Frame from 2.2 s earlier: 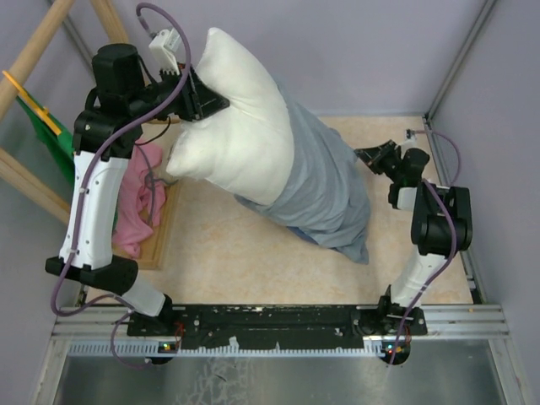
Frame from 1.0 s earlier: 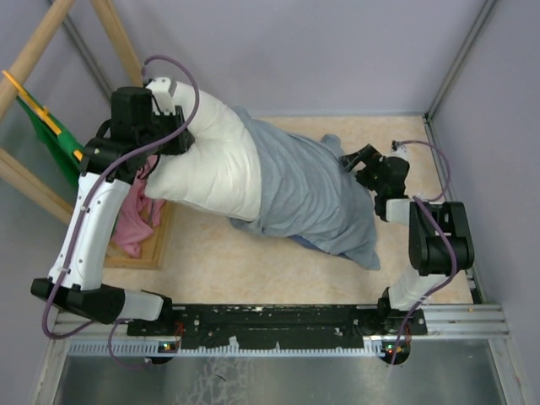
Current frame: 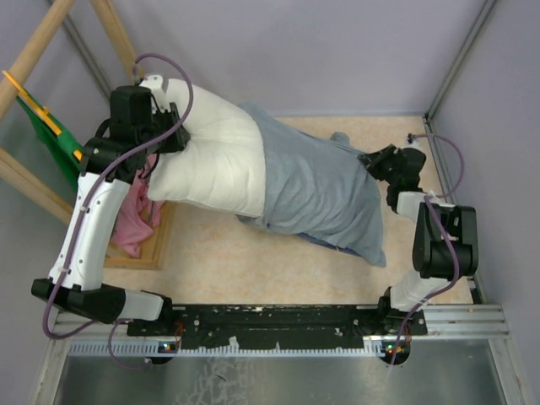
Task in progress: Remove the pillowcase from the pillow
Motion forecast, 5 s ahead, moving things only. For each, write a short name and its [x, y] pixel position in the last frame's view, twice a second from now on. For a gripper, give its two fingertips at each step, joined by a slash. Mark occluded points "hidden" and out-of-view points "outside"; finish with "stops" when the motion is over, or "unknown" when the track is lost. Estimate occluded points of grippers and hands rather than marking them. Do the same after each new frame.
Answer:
white pillow: [238, 160] [224, 139] [212, 132] [154, 113] [163, 95] [180, 87] [194, 91] [211, 99] [215, 112] [216, 130] [220, 150]
blue-grey pillowcase: [316, 186] [314, 179] [302, 179] [213, 174] [187, 174] [192, 171] [215, 168] [247, 165] [283, 173] [308, 180] [311, 179]
robot's left gripper: [177, 135]/[185, 134] [158, 99]/[166, 97] [155, 100]/[163, 98] [95, 80]/[105, 76] [163, 64]/[171, 62] [188, 42]/[195, 40] [191, 41]/[197, 39] [184, 42]/[191, 41] [177, 76]/[184, 75] [181, 108]/[188, 108] [178, 143]/[185, 143]
robot's right gripper: [362, 157]/[362, 157] [378, 161]/[378, 161] [389, 169]/[389, 169] [413, 187]/[413, 187] [316, 136]/[338, 141] [219, 159]/[239, 148] [211, 150]/[220, 149] [268, 183]/[268, 183] [275, 151]/[275, 151] [227, 184]/[239, 172] [305, 106]/[324, 108]

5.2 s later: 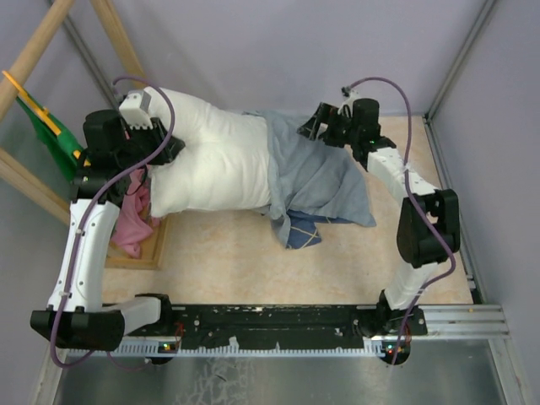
white pillow: [221, 157] [227, 158] [245, 167] [225, 169] [209, 165] [209, 158] [208, 131] [210, 128] [210, 129] [222, 135] [226, 149]
blue-grey pillowcase: [312, 179] [324, 184] [345, 206] [329, 208] [314, 201] [315, 196] [320, 173] [328, 175] [334, 179] [325, 183] [326, 184]
robot's left gripper: [178, 143]/[184, 143] [174, 145]/[181, 145] [170, 151]/[176, 149] [153, 151]/[160, 148] [141, 149]/[148, 146] [142, 149]/[149, 146] [144, 127]/[150, 123] [131, 72]/[136, 67] [129, 94]/[132, 89] [165, 96]/[170, 93] [158, 129]/[165, 127]
robot's right gripper: [298, 130]/[317, 135] [330, 158]/[330, 158] [372, 176]/[372, 176] [352, 166]/[359, 170] [357, 170]/[377, 184] [330, 194]/[350, 204] [356, 187]/[356, 187] [396, 183]/[396, 183] [402, 195]/[402, 195] [364, 183]/[364, 183] [331, 165]/[358, 169]

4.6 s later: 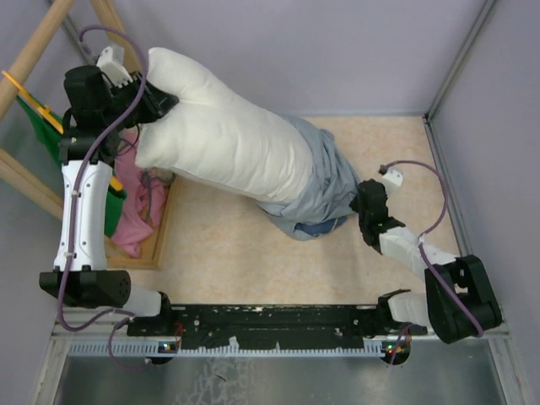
white pillow: [226, 138] [226, 153] [224, 158] [228, 159] [232, 160] [242, 163] [276, 180] [294, 189] [280, 183] [249, 161] [238, 138]
blue-grey pillowcase: [321, 186] [327, 184] [329, 184] [340, 196] [352, 208] [363, 218] [377, 217] [384, 216] [372, 208] [348, 192] [348, 192]
robot's left gripper: [172, 101]/[177, 99] [157, 132]/[164, 131] [155, 141]/[163, 141] [154, 141]/[162, 141] [154, 109]/[162, 109] [140, 109]/[147, 107] [94, 41]/[94, 41] [280, 178]/[306, 194] [295, 195]/[295, 195] [226, 153]/[226, 153] [214, 142]/[214, 142]
robot's right gripper: [360, 193]/[360, 193] [330, 143]/[357, 149] [311, 142]/[334, 148] [321, 152]/[321, 152] [396, 166]/[396, 166] [399, 194]/[399, 194] [429, 181]/[429, 181] [419, 169]/[419, 169] [413, 170]/[413, 170] [399, 166]/[399, 166] [404, 173]/[404, 173]

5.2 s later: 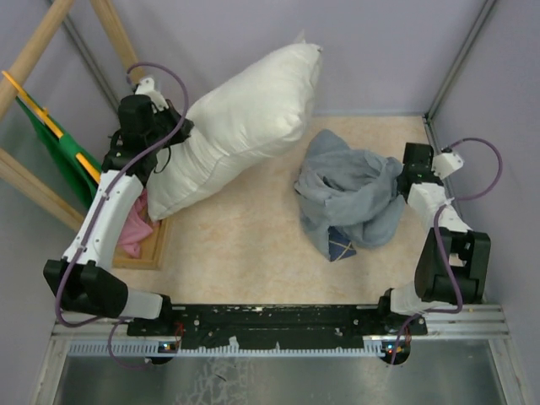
white pillow: [233, 128] [236, 137] [244, 144] [249, 141] [258, 154] [260, 154] [271, 150] [305, 145] [342, 145] [338, 143] [336, 142]
blue-grey pillowcase: [348, 192] [346, 196] [344, 199] [346, 201] [346, 201] [346, 202] [349, 208] [356, 221] [366, 236] stops
robot's left gripper: [190, 123]/[190, 123] [198, 118]/[198, 118] [232, 121]/[232, 121] [217, 106]/[243, 104] [204, 107]/[231, 108] [226, 122]/[250, 128] [249, 121]/[249, 121] [292, 100]/[292, 100] [315, 100]/[336, 113] [312, 130]/[335, 150] [340, 200]/[357, 221]
robot's right gripper: [415, 183]/[415, 183] [416, 161]/[416, 161] [372, 147]/[386, 155] [344, 109]/[348, 124] [348, 88]/[340, 106] [344, 78]/[335, 89] [346, 76]/[341, 84] [356, 77]/[352, 80] [366, 83]/[364, 83] [365, 85]/[360, 86] [371, 88]/[366, 87]

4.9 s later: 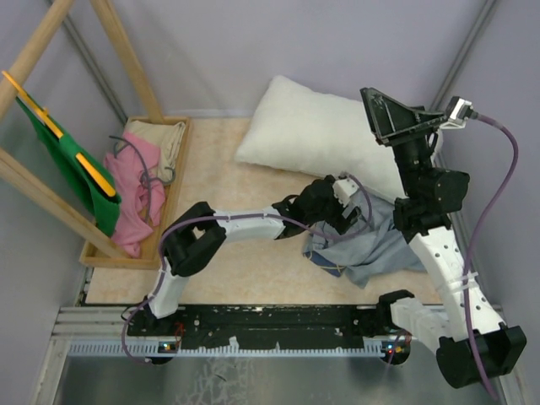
white pillow: [336, 142] [336, 142] [336, 142] [336, 142] [336, 142] [336, 142] [336, 142] [343, 145] [382, 182] [411, 195] [412, 184]
blue-grey pillowcase: [367, 238] [352, 235] [334, 232] [316, 230] [288, 224] [260, 219] [251, 217] stops
robot's left gripper: [339, 198]/[356, 219] [337, 220]/[339, 222] [296, 217]/[296, 217] [250, 197]/[250, 197] [226, 191]/[226, 191] [192, 173]/[193, 173] [177, 160]/[188, 160] [191, 179]/[204, 179] [202, 181]/[215, 181] [203, 180]/[216, 181] [189, 177]/[217, 180]
robot's right gripper: [370, 86]/[365, 86] [372, 90]/[367, 89] [363, 99]/[357, 95] [341, 113]/[346, 114] [335, 116]/[349, 118] [325, 114]/[342, 117] [315, 97]/[338, 103] [314, 100]/[341, 99] [417, 167]/[417, 168] [432, 167]/[432, 167] [394, 81]/[412, 107]

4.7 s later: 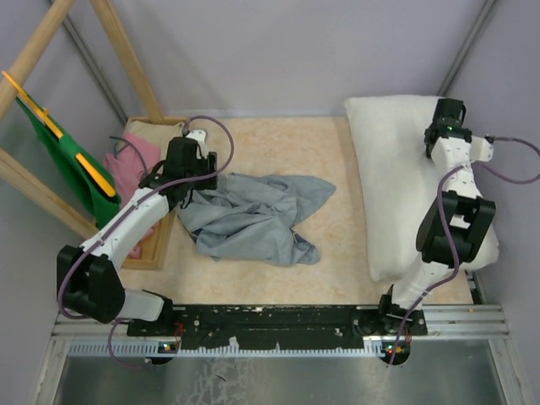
blue-grey pillowcase: [251, 217] [251, 217] [252, 218] [253, 212] [267, 124] [277, 179] [277, 177] [275, 163] [273, 149] [268, 157] [262, 183]
robot's left gripper: [198, 177]/[217, 178] [197, 190]/[224, 191] [209, 238]/[232, 230] [220, 210]/[220, 210] [200, 130]/[200, 130] [187, 204]/[210, 196] [204, 160]/[227, 156] [248, 179]/[250, 179] [208, 110]/[208, 110] [189, 124]/[189, 124] [180, 117]/[194, 126]
robot's right gripper: [440, 141]/[438, 150] [301, 106]/[328, 114] [279, 205]/[302, 206] [287, 205]/[287, 205] [339, 120]/[339, 120] [355, 171]/[374, 185] [320, 195]/[343, 202] [308, 200]/[321, 202] [324, 129]/[324, 129] [326, 137]/[331, 136] [321, 136]/[346, 141]

